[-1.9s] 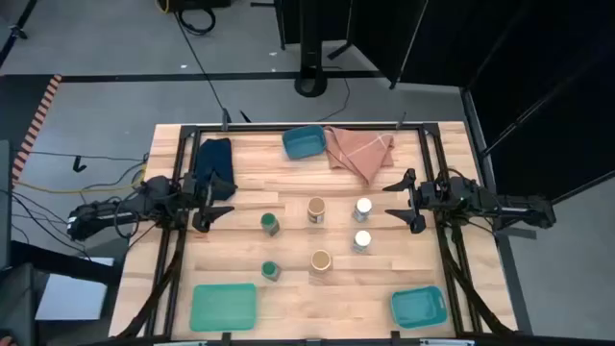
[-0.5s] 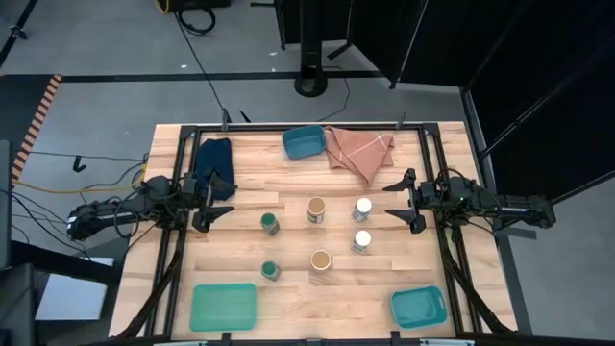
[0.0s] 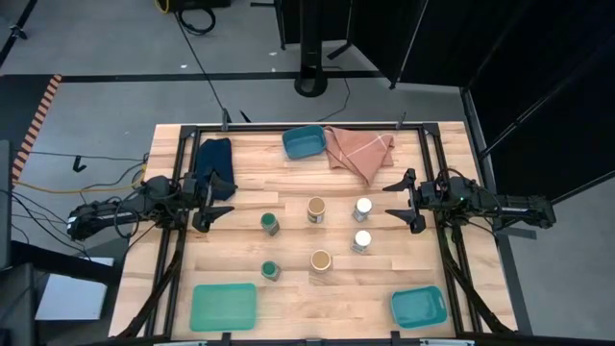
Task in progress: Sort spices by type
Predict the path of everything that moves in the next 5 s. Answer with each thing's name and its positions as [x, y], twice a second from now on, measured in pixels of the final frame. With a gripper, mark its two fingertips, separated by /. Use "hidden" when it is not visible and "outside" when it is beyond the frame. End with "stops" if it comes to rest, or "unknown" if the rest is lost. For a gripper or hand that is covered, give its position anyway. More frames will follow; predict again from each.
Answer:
robot's left gripper: [238, 189]/[234, 209] [238, 188]/[234, 209] [226, 176]/[221, 196] [224, 170]/[219, 188] [221, 161]/[214, 174] [218, 156]/[211, 167] [218, 156]/[211, 166] [223, 160]/[214, 167] [222, 158]/[213, 170] [265, 162]/[257, 185] [289, 178]/[289, 198]
robot's right gripper: [385, 211]/[383, 190] [385, 211]/[383, 190] [385, 211]/[383, 190] [385, 211]/[383, 190] [384, 204]/[383, 184] [408, 175]/[399, 164] [456, 146]/[440, 137] [487, 147]/[467, 130] [443, 144]/[437, 120] [419, 142]/[420, 119] [416, 144]/[417, 121]

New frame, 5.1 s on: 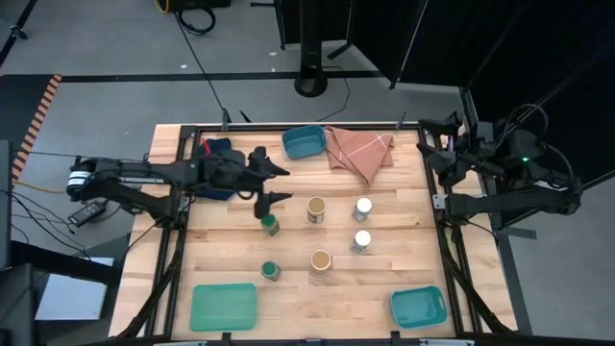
spice jar with tan lid: [316, 210] [316, 210] [316, 210] [316, 210] [316, 210] [315, 210] [313, 210] [313, 209] [321, 206] [335, 193] [338, 191]
robot's left gripper: [290, 173]/[293, 194] [312, 182]/[313, 203] [320, 194]/[321, 214] [319, 195]/[321, 214] [319, 196]/[321, 215] [318, 195]/[321, 214] [317, 196]/[319, 214] [317, 195]/[320, 212] [323, 192]/[327, 208] [339, 179]/[343, 197] [348, 168]/[350, 189]
robot's right gripper: [415, 145]/[416, 122] [413, 144]/[416, 121] [413, 143]/[416, 121] [412, 144]/[415, 122] [409, 147]/[412, 125] [400, 149]/[403, 127] stops

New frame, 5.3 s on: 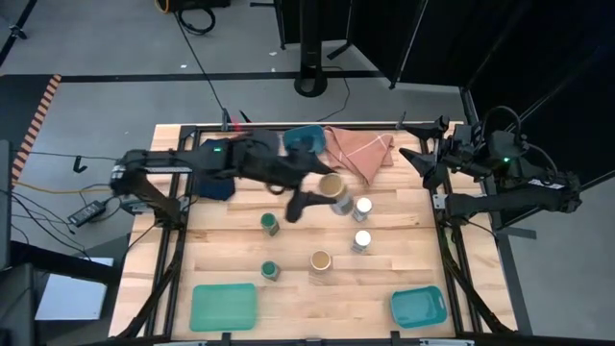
spice jar with tan lid: [336, 193] [330, 191] [323, 188] [310, 186] [300, 190] [301, 194] stops
robot's left gripper: [336, 174]/[333, 197] [309, 174]/[308, 200] [323, 172]/[325, 192] [310, 174]/[315, 191] [300, 176]/[305, 191] [301, 180]/[307, 196] [305, 183]/[310, 201] [292, 151]/[298, 173] [212, 124]/[220, 147] [199, 136]/[208, 153] [207, 139]/[216, 157]
robot's right gripper: [398, 150]/[402, 128] [389, 153]/[394, 131] [383, 158]/[387, 136] [366, 165]/[371, 143] [347, 172]/[353, 150] [341, 173]/[347, 152] [341, 173]/[347, 152] [341, 173]/[347, 152] [328, 179]/[335, 157] [303, 194]/[307, 171] [293, 202]/[297, 180]

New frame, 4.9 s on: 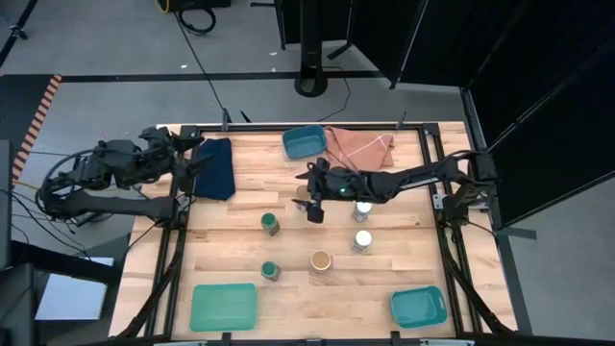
spice jar with tan lid: [304, 198] [304, 198] [304, 198] [304, 197] [305, 195] [307, 192] [306, 192] [305, 191] [303, 186] [297, 181] [293, 180]
robot's left gripper: [207, 139]/[216, 156] [207, 140]/[216, 157] [208, 140]/[216, 157] [212, 141]/[221, 158] [214, 142]/[223, 159] [220, 143]/[230, 160] [223, 142]/[234, 159] [225, 143]/[235, 160] [226, 143]/[236, 160] [232, 142]/[243, 159] [262, 154]/[268, 176]
robot's right gripper: [291, 200]/[295, 178] [297, 200]/[302, 179] [299, 202]/[304, 182] [300, 201]/[306, 182] [302, 198]/[308, 180] [303, 198]/[309, 180] [300, 202]/[306, 185] [301, 199]/[306, 185] [298, 195]/[304, 180] [292, 184]/[298, 168] [289, 191]/[294, 173]

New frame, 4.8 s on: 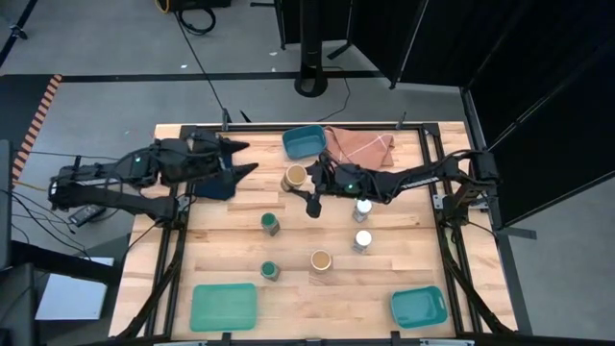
robot's left gripper: [251, 146]/[259, 165] [273, 154]/[277, 179] [290, 161]/[290, 186] [296, 168]/[294, 193] [300, 171]/[297, 195] [297, 165]/[296, 189] [299, 170]/[296, 194] [298, 167]/[296, 192] [299, 170]/[296, 194] stops

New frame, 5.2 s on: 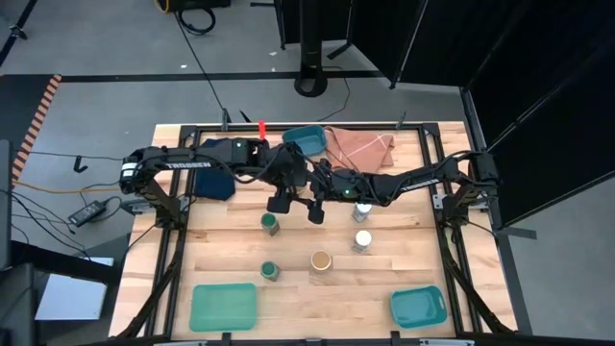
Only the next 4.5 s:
spice jar with tan lid: [297, 185] [295, 183] [293, 182] [275, 182] [250, 194] [228, 230] [217, 267] [208, 282] [200, 298] [200, 297]
robot's left gripper: [301, 175]/[298, 195] [298, 175]/[296, 194] [294, 168]/[292, 188] [287, 167]/[285, 187] [251, 173]/[252, 194] [229, 216]/[230, 238] [216, 260]/[219, 283] [201, 278]/[210, 298] [194, 285]/[205, 304] [195, 284]/[207, 301]
robot's right gripper: [292, 196]/[296, 179] [291, 196]/[295, 178] [290, 193]/[294, 174] [295, 195]/[301, 173] [305, 191]/[310, 169] stops

